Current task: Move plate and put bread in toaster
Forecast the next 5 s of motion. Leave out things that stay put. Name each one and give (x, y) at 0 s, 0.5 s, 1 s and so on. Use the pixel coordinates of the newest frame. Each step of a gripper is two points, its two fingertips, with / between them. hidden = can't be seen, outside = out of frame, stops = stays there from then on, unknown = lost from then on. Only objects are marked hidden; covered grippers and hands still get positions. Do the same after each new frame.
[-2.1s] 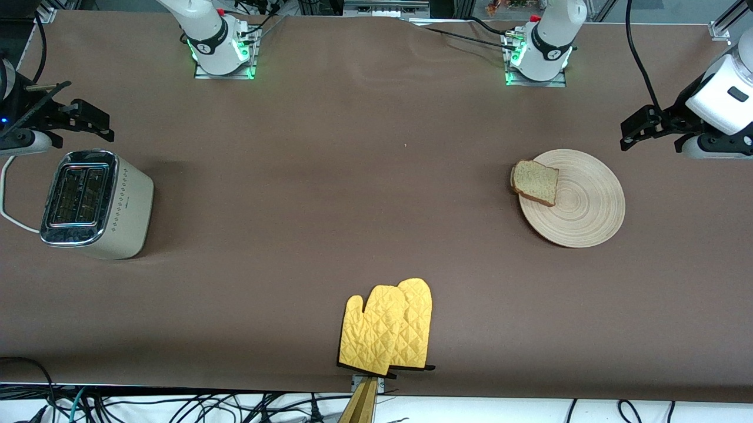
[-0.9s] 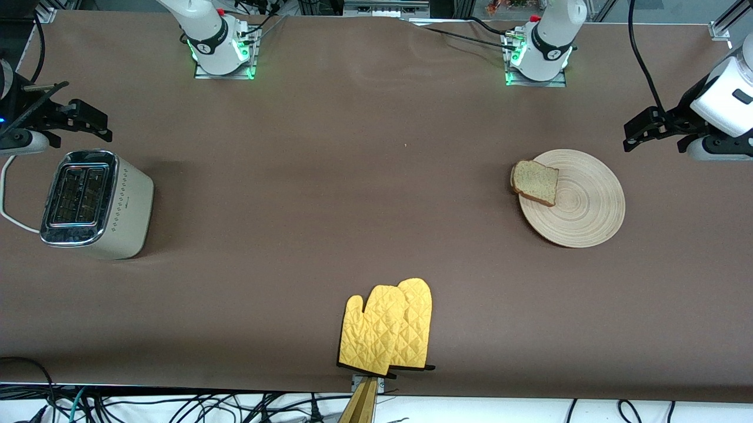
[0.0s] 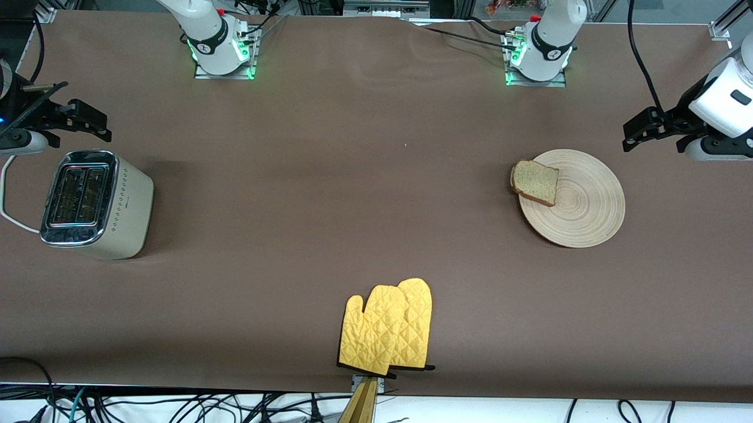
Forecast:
robot's left gripper: (627, 146)/(676, 147) (629, 146)/(678, 146) (658, 145)/(706, 144) (670, 158)/(713, 156) (672, 184)/(706, 187) (666, 189)/(689, 195) (640, 194)/(653, 201) (631, 195)/(639, 203) (605, 195)/(609, 204) (594, 197)/(595, 202) (591, 197)/(591, 198)

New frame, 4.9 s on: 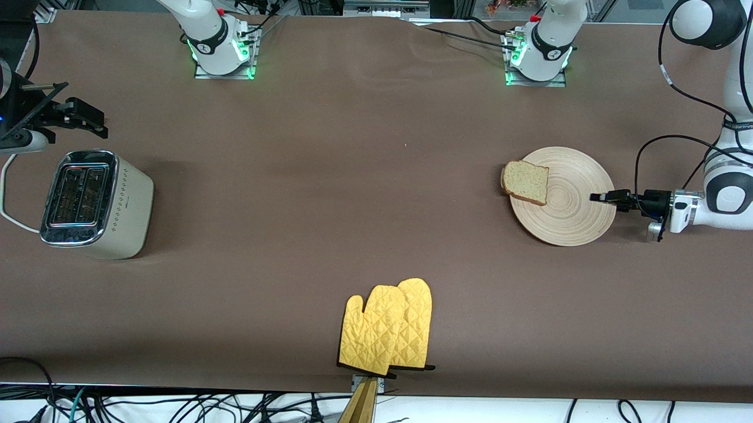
round wooden plate: (562, 196) (546, 198) (527, 201) (486, 209) (414, 224) (346, 223) (347, 226) stops
slice of bread: (526, 182) (509, 183) (489, 185) (446, 193) (373, 210) (306, 214) (309, 219) stops
robot's left gripper: (591, 197)/(592, 199) (590, 196)/(590, 198) (574, 198)/(574, 199) (520, 209)/(520, 210) (449, 223)/(449, 224) (382, 216)/(383, 217) (381, 219)/(382, 220) (398, 231)/(408, 235) (478, 226)/(494, 237) (612, 207)/(638, 221) (637, 142)/(681, 150)
robot's right gripper: (56, 138)/(104, 134) (56, 138)/(104, 134) (57, 139)/(104, 134) (56, 139)/(104, 134) (56, 139)/(103, 135) (56, 139)/(103, 135) (62, 143)/(108, 139) (105, 160)/(145, 153) (192, 183)/(224, 176) (245, 203)/(272, 201) (283, 216)/(304, 215)

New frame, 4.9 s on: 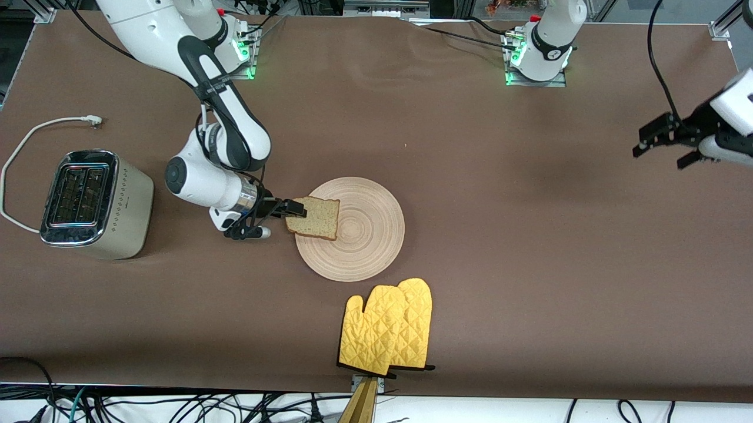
slice of bread: (313, 217) (316, 221) (308, 219) (219, 202) (130, 186) (62, 174) (65, 192) (71, 199) (82, 197) (88, 195) (88, 195)
robot's left gripper: (636, 154)/(676, 164) (633, 131)/(680, 135) (630, 153)/(679, 154) stops
robot's right gripper: (279, 214)/(303, 214) (293, 220)/(299, 220) (292, 217)/(295, 217) (218, 210)/(220, 210) (100, 183)/(103, 183) (41, 172)/(45, 172) (45, 190)/(49, 190) (49, 201)/(58, 201) (30, 193)/(77, 193) (73, 163)/(115, 160) (92, 167)/(136, 164)

